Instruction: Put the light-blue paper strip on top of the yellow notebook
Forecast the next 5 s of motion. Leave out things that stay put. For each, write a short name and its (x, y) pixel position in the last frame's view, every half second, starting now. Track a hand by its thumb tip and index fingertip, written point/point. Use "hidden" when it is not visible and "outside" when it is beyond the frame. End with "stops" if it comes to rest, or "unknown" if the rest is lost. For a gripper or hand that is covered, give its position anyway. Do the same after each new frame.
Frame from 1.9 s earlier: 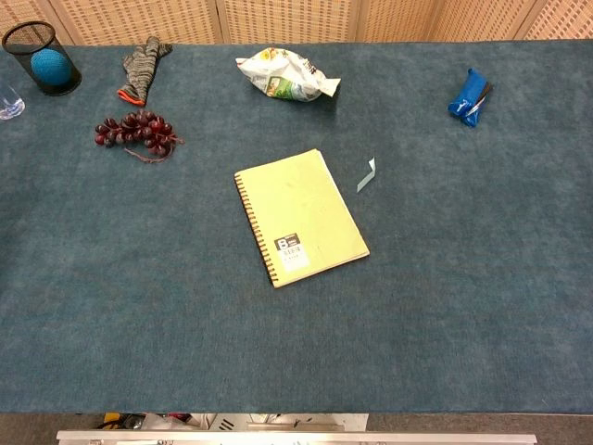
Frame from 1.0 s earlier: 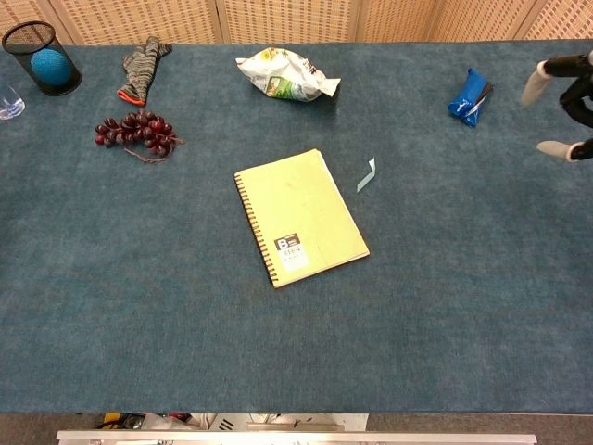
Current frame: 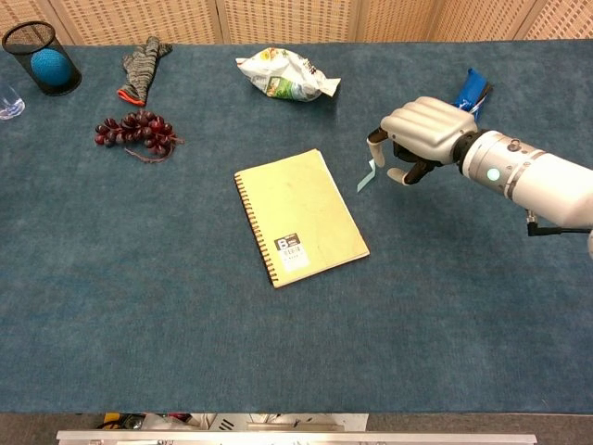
light-blue paper strip: (368, 176) (368, 176) (368, 176) (368, 176) (369, 178) (341, 180) (298, 191) (291, 203) (296, 204) stops
white robot hand: (388, 172)/(381, 166) (377, 184)/(366, 171) (368, 187)/(358, 175) (365, 186)/(359, 178) (364, 185)/(366, 180) (336, 186)/(337, 181) (290, 195)/(295, 190) (284, 209)/(288, 204) (289, 213)/(292, 204) (296, 219)/(294, 199) (305, 207)/(301, 199)

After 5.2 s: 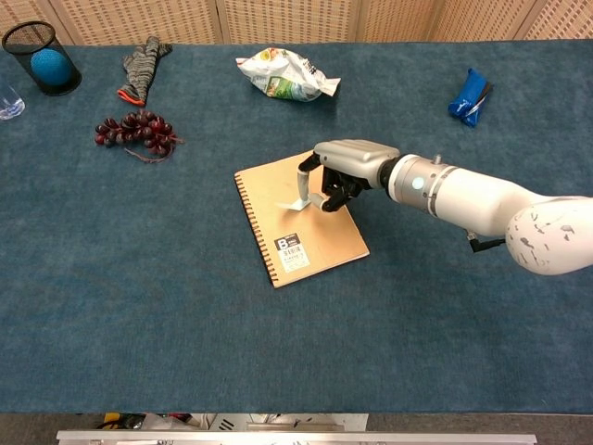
white robot hand: (309, 197)/(304, 200) (314, 178)/(303, 204) (314, 179)/(304, 204) (314, 173)/(305, 200) (313, 173)/(305, 199) (317, 177)/(309, 204) (317, 175)/(309, 202) (312, 172)/(306, 200) (310, 172)/(302, 199) (309, 171)/(301, 198) (312, 165)/(305, 193)

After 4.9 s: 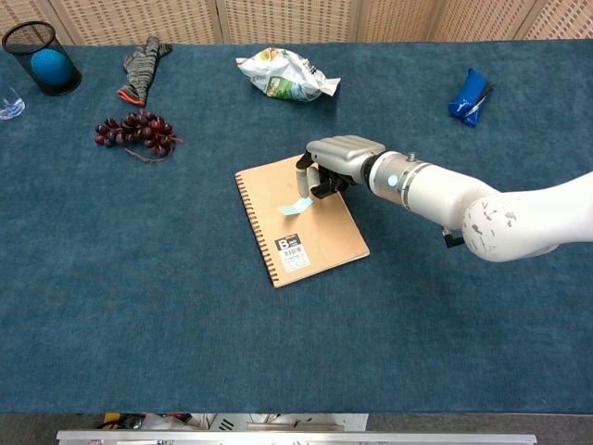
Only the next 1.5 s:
white robot hand: (310, 169)/(305, 197) (318, 151)/(306, 177) (407, 111)/(410, 101) outside

